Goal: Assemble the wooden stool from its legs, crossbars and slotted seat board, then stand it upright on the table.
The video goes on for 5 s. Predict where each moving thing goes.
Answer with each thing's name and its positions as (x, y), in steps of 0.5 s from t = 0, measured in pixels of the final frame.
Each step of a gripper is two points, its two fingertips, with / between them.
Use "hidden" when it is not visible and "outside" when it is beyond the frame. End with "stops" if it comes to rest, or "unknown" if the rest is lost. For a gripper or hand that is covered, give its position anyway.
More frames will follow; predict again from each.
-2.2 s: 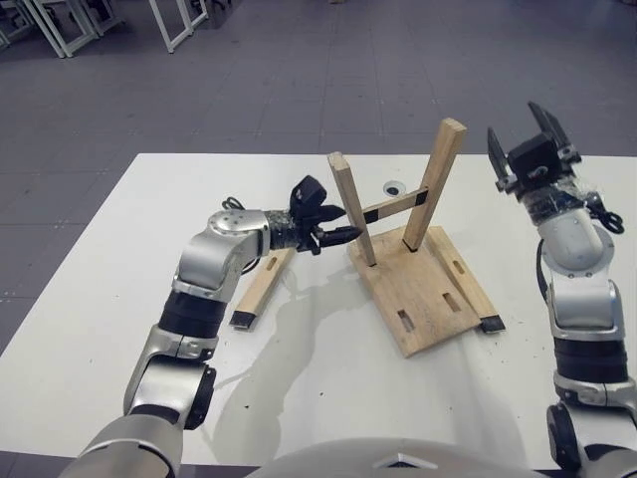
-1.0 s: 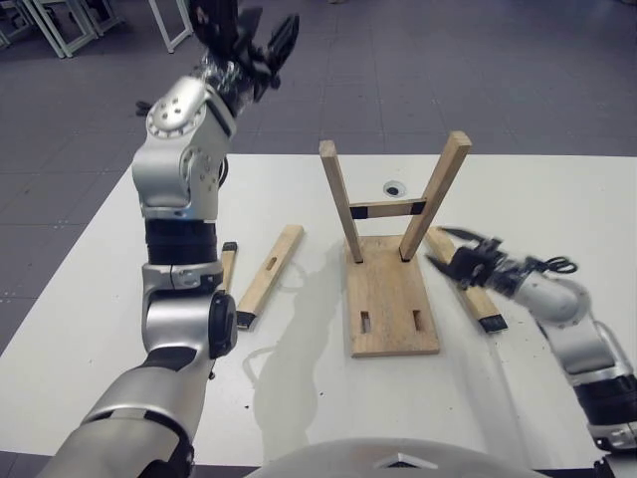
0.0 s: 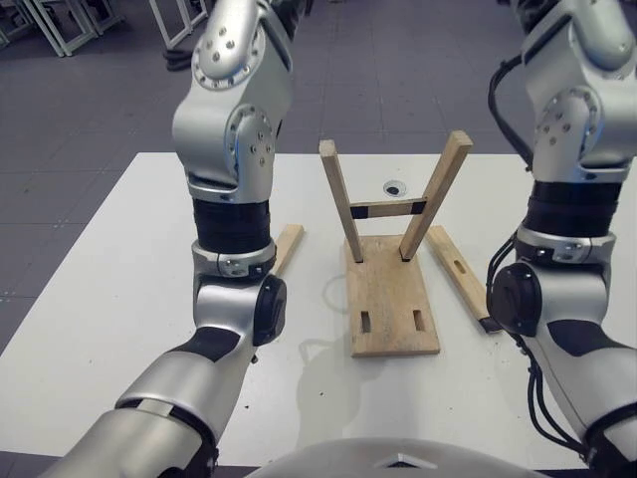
wooden stool seat with two legs and crossbar: (395, 257) (403, 270) stops
short wooden crossbar: hidden hidden hidden (225, 272) (226, 272) (180, 151) (286, 116) (401, 114) (401, 114) (504, 107) (528, 182)
left gripper: outside (304, 108)/(338, 109) (194, 0)/(244, 0) (190, 212)/(226, 211) (203, 279)/(232, 278) (169, 177)/(193, 175) (260, 140)/(281, 151) (358, 131)/(377, 157) (350, 136)/(370, 167) (318, 96)/(346, 130) (253, 64)/(288, 91)
right gripper: outside (420, 97)/(449, 86) (482, 4)/(521, 1) (512, 122)/(545, 121) (508, 149)/(540, 147) (498, 98)/(526, 101) (447, 72)/(459, 89) (399, 65)/(398, 90) (406, 79)/(412, 92) (514, 79)/(524, 90) (534, 163)/(545, 167)

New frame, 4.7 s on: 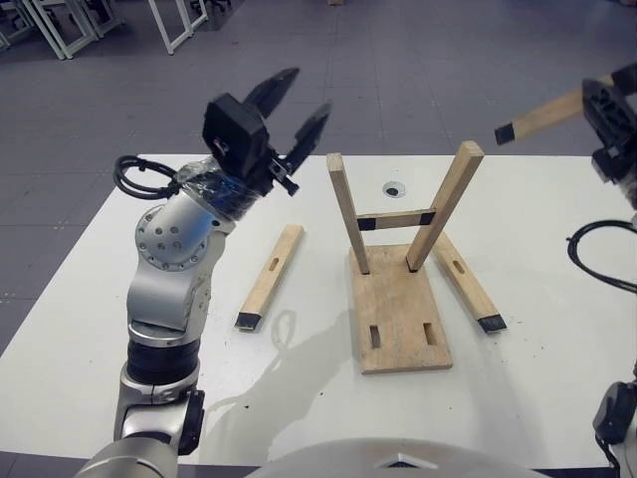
short wooden crossbar: (571, 104) (500, 234) (485, 243) (492, 244) (510, 243) (516, 242) (516, 243) (516, 244) (515, 244) (511, 245) (517, 228)
slotted wooden leg: (464, 279) (464, 279) (465, 279) (478, 279) (496, 279) (500, 279) (500, 279) (501, 280) (500, 280) (499, 281) (504, 267)
left gripper: (299, 69)/(330, 103) (222, 61)/(260, 83) (229, 73)/(265, 92) (232, 78)/(267, 97) (233, 83)/(268, 102) (234, 89)/(268, 106) (236, 91)/(270, 108) (237, 93)/(271, 110) (239, 104)/(272, 120) (238, 113)/(271, 128) (238, 117)/(270, 133)
right gripper: (584, 80)/(595, 90) (500, 219)/(512, 218) (481, 228)/(493, 226) (485, 230)/(499, 227) (511, 204)/(532, 200) (527, 164)/(556, 161) (522, 166)/(551, 165) (517, 168)/(546, 169) (555, 122)/(587, 129) (506, 285)/(542, 283) (507, 291)/(538, 289)

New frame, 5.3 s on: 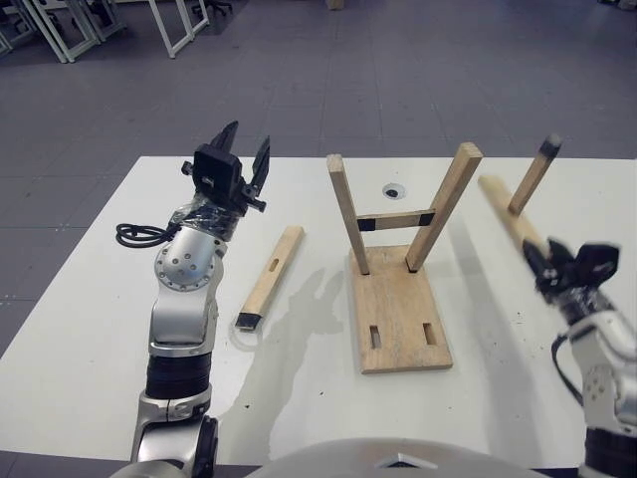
short wooden crossbar: (535, 175) hidden hidden hidden hidden hidden hidden (370, 2) (412, 176) (406, 250) (393, 258)
slotted wooden leg: (519, 227) (563, 15) (508, 2) (450, 2) (389, 2) (350, 2) (333, 28) (321, 61) (335, 192) (338, 257) (329, 264)
left gripper: (237, 121)/(269, 136) (232, 94)/(266, 108) (348, 22)/(344, 45) (355, 4)/(374, 20) (359, 0)/(381, 17) (357, 0)/(379, 3) (360, 36)/(371, 30) (365, 82)/(361, 67) (374, 240)/(360, 214) (368, 296)/(352, 270) (358, 299)/(341, 275)
right gripper: (525, 240)/(548, 238) (587, 36)/(613, 41) (525, 0)/(553, 0) (471, 0)/(490, 0) (426, 0)/(440, 6) (413, 10)/(421, 40) (432, 93)/(440, 114) (457, 194)/(466, 197) (448, 299)/(465, 284) (427, 311)/(444, 290) (414, 331)/(424, 300)

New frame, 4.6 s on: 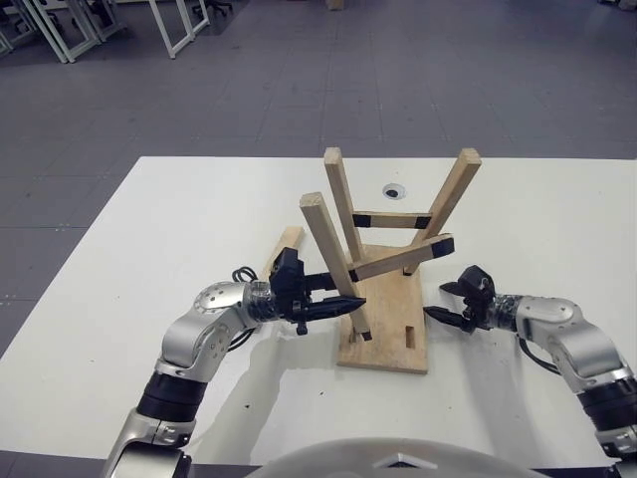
wooden stool seat with two legs and crossbar: (391, 270) (391, 270) (391, 266) (391, 265) (390, 264) (392, 262) (397, 255) (398, 252) (385, 256) (371, 254) (357, 256)
short wooden crossbar: (402, 258) (391, 258) (396, 262) (400, 266) (402, 270) (407, 277) (418, 289) (421, 273) (426, 291) (408, 289) (378, 294)
slotted wooden leg: (337, 265) (327, 264) (334, 268) (339, 272) (341, 276) (346, 281) (356, 288) (362, 271) (369, 299) (351, 297) (316, 297)
left gripper: (366, 301)/(349, 276) (355, 298)/(339, 274) (361, 301)/(345, 276) (365, 305)/(349, 280) (367, 309)/(352, 284) (371, 313)/(354, 288) (378, 317)/(358, 288) (375, 306)/(355, 273) (354, 340)/(346, 293) (309, 258)/(284, 229) (244, 126)/(192, 107)
right gripper: (423, 309)/(439, 287) (411, 337)/(420, 303) (414, 329)/(418, 292) (415, 324)/(420, 287) (416, 322)/(421, 285) (417, 320)/(423, 283) (419, 317)/(429, 282) (421, 314)/(434, 281) (417, 312)/(431, 280) (406, 307)/(420, 277) (400, 311)/(418, 283)

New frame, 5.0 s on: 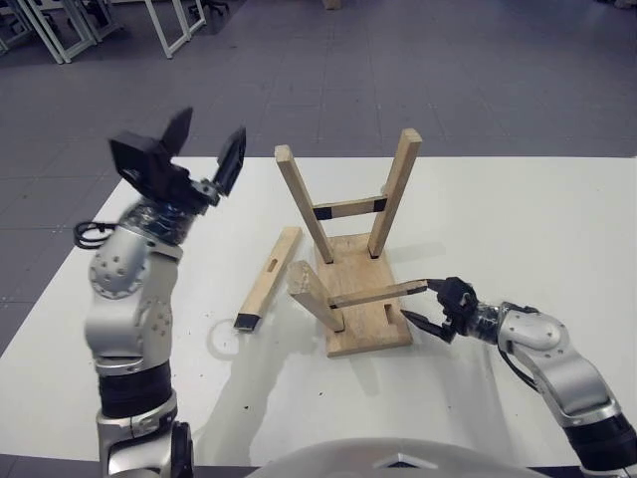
short wooden crossbar: (378, 294) (378, 294) (379, 294) (379, 283) stops
slotted wooden leg: (316, 297) (316, 297) (317, 297) (316, 279) (318, 274) stops
slotted wooden leg: (271, 278) (271, 278) (271, 278) (271, 278) (271, 278) (271, 278) (271, 278) (243, 214) (271, 20) (393, 80) (402, 95)
left gripper: (244, 126)/(192, 107) (373, 250)/(358, 190) (406, 52)/(373, 28) (386, 198)/(366, 166) (351, 140)/(327, 98) (265, 222)/(229, 215) (277, 287)/(247, 281) (250, 245)/(223, 245) (271, 83)/(241, 85) (348, 168)/(320, 152) (346, 186)/(321, 163)
right gripper: (400, 311)/(418, 283) (408, 313)/(425, 285) (409, 324)/(425, 296) (410, 323)/(425, 295) (410, 320)/(427, 292) (414, 311)/(433, 285) (414, 308)/(433, 283) (429, 281)/(452, 258) (423, 118)/(438, 122) (384, 70)/(349, 93) (367, 103)/(352, 106)

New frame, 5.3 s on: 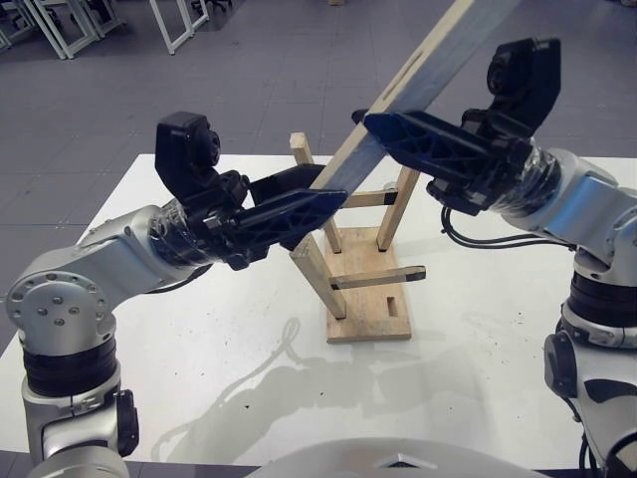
wooden stool seat with two legs and crossbar: (366, 247) (366, 247) (365, 249) (364, 251) (364, 253) (365, 252) (363, 250) (364, 237) (365, 226) (363, 221) (360, 219)
short wooden crossbar: (377, 278) (377, 278) (368, 281) (360, 283) (355, 283) (361, 283) (359, 281) (354, 264) (351, 249) (345, 245) (337, 246)
slotted wooden leg: (318, 274) (318, 274) (310, 272) (301, 269) (297, 266) (301, 270) (300, 269) (300, 248) (300, 231) (294, 224) (288, 223)
slotted wooden leg: (400, 105) (483, 108) (456, 198) (433, 272) (433, 278) (444, 282) (432, 285) (416, 269) (404, 256) (394, 248) (383, 247)
left gripper: (348, 194)/(326, 166) (254, 142)/(242, 119) (265, 171)/(246, 157) (275, 194)/(250, 187) (275, 199)/(250, 192) (274, 205)/(249, 198) (285, 208)/(261, 198) (336, 219)/(313, 190) (369, 224)/(347, 187) (368, 233)/(349, 199) (364, 248)/(347, 213)
right gripper: (363, 118)/(352, 116) (419, 150)/(427, 147) (406, 236)/(412, 219) (394, 304)/(398, 277) (390, 304)/(395, 278) (400, 310)/(406, 283) (391, 312)/(402, 285) (381, 296)/(394, 270) (374, 282)/(388, 257) (367, 275)/(381, 251) (361, 274)/(374, 252)

